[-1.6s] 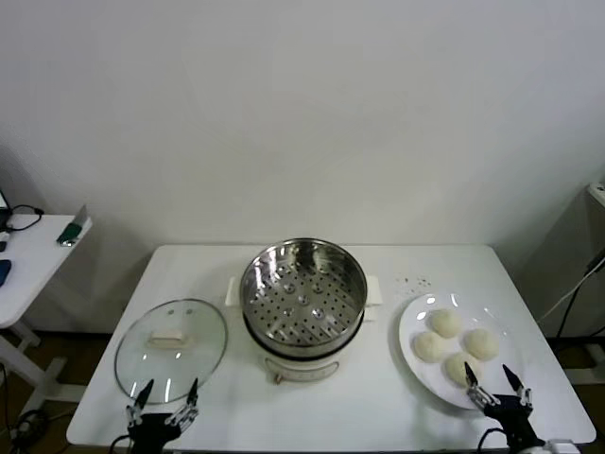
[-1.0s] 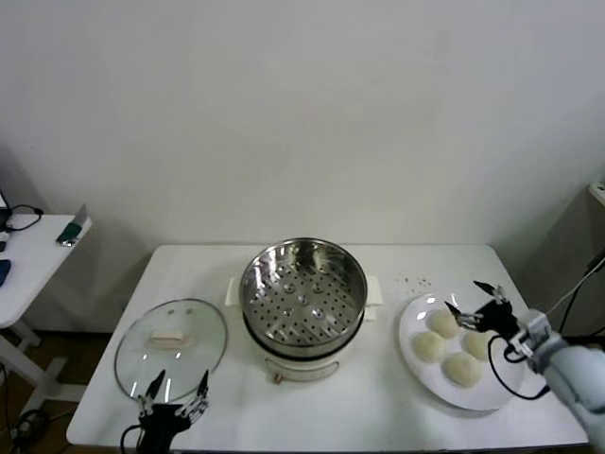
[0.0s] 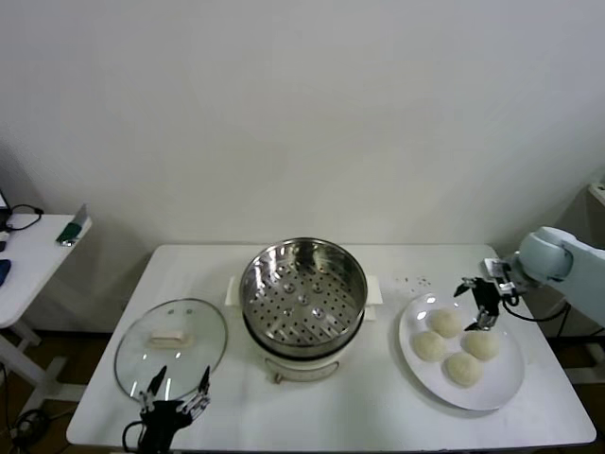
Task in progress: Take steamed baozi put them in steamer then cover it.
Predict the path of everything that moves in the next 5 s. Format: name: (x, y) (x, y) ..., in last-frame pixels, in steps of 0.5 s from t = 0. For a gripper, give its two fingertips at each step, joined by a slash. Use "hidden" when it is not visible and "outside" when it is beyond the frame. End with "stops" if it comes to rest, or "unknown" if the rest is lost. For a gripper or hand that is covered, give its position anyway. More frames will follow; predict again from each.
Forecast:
white baozi: (445, 323) (444, 323) (442, 323) (435, 310) (419, 277) (350, 250) (316, 262) (310, 271) (307, 271) stops
robot's left gripper: (165, 366)/(207, 367) (163, 365)/(205, 365) (162, 365)/(204, 364) (164, 366)/(205, 365) (165, 362)/(207, 361) (164, 358)/(205, 358) (163, 359)/(205, 359) (162, 359)/(205, 359) (163, 358)/(206, 358) (165, 354)/(208, 355) (163, 350)/(205, 351)
robot's right gripper: (458, 299)/(469, 333) (451, 303)/(460, 335) (444, 306)/(451, 335) (445, 307)/(452, 331) (407, 260)/(423, 283) (329, 240)/(357, 253) (305, 260)/(332, 263) (298, 268)/(324, 271) (292, 261)/(327, 266) (382, 234)/(415, 257) (450, 299)/(471, 336)

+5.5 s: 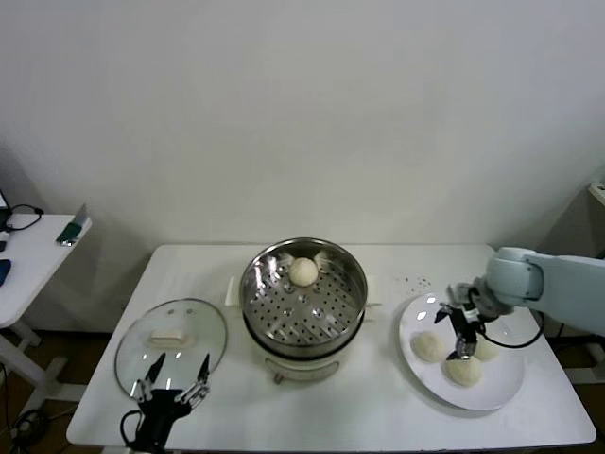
white baozi: (429, 346) (429, 346) (422, 318) (413, 281) (338, 258) (285, 283) (274, 296) stops
robot's right gripper: (439, 323)/(450, 360) (432, 327)/(439, 362) (431, 329)/(436, 356) (414, 266)/(421, 295) (328, 240)/(335, 270) (284, 275)/(292, 303) (274, 277)/(282, 307) (298, 263)/(309, 297) (418, 270)/(434, 305) (464, 327)/(481, 365) (463, 347)/(477, 385)

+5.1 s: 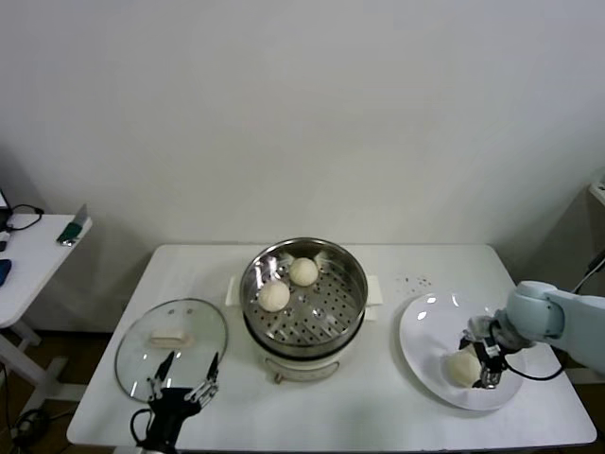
white baozi: (463, 369) (434, 334) (405, 299) (375, 264) (349, 286) (323, 308) (302, 326) stops
robot's right gripper: (464, 349)/(477, 387) (461, 349)/(472, 381) (438, 299)/(456, 329) (363, 253)/(395, 272) (313, 295)/(348, 302) (293, 323)/(326, 327) (288, 305)/(326, 312) (372, 251)/(408, 271) (466, 283)/(491, 316) (483, 316)/(500, 352) (483, 325)/(497, 360)

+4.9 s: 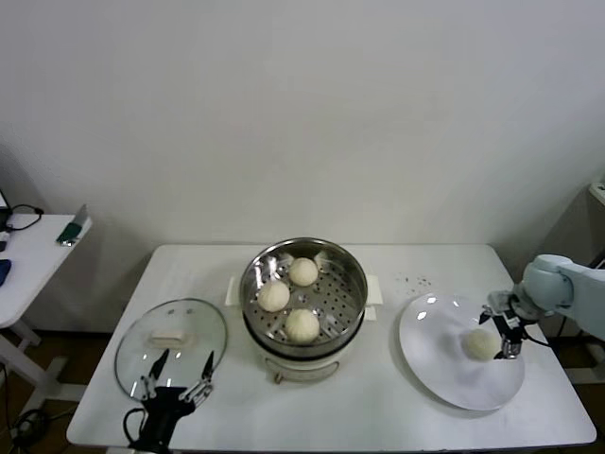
white baozi: (482, 344) (457, 312) (431, 281) (406, 249) (345, 272) (332, 284) (332, 293) (332, 301) stops
robot's left gripper: (167, 349)/(211, 351) (167, 349)/(210, 351) (166, 347)/(210, 349) (167, 343)/(210, 345) (163, 343)/(207, 345) (163, 343)/(207, 344) (162, 341)/(205, 343) (163, 338)/(207, 341) (156, 328)/(201, 334) (146, 318)/(191, 326) (123, 326)/(159, 343)
robot's right gripper: (484, 325)/(499, 360) (481, 327)/(492, 357) (468, 305)/(479, 332) (402, 236)/(412, 264) (339, 257)/(348, 286) (338, 279)/(347, 307) (332, 275)/(343, 310) (323, 230)/(324, 266) (383, 175)/(359, 202) (453, 216)/(419, 230) (490, 325)/(452, 330)

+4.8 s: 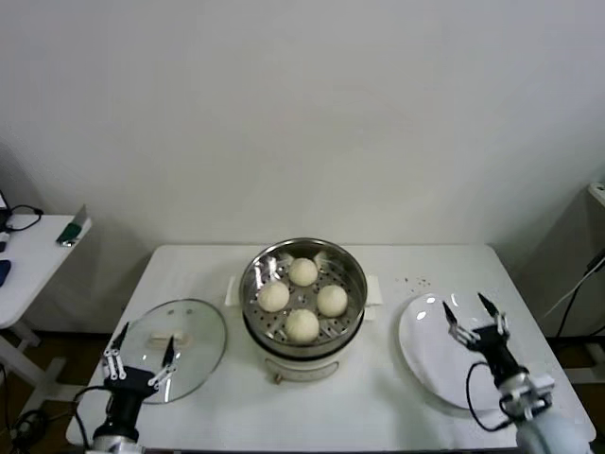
glass lid with white handle: (171, 351) (171, 351) (171, 351) (171, 351) (170, 350) (167, 345) (155, 317) (172, 285) (233, 274) (293, 276) (311, 289)
robot's left gripper: (129, 322)/(172, 335) (133, 335)/(155, 354) (146, 331)/(158, 349) (156, 316)/(165, 334) (160, 320)/(163, 329) (159, 322)/(160, 324) (143, 295)/(144, 297) (139, 248)/(141, 250) (211, 240)/(212, 242) (275, 239)/(276, 241) (298, 253)/(299, 255)
robot's right gripper: (481, 296)/(445, 304) (491, 353)/(452, 356) (493, 374)/(453, 376) (493, 384)/(453, 385) (493, 384)/(453, 384) (493, 382)/(452, 382) (491, 379)/(451, 380) (488, 371)/(448, 373) (484, 363)/(445, 365) (486, 360)/(447, 361) (489, 358)/(450, 360)

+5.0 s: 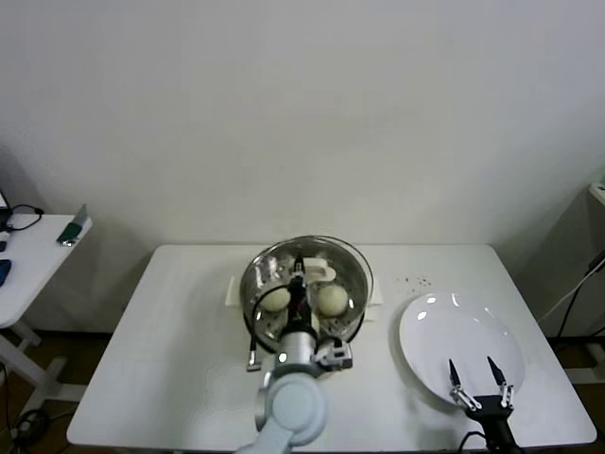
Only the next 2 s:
robot's left gripper: (298, 253)/(299, 255) (296, 256)/(296, 258) (297, 256)/(297, 260) (290, 253)/(295, 272) (247, 252)/(272, 277)

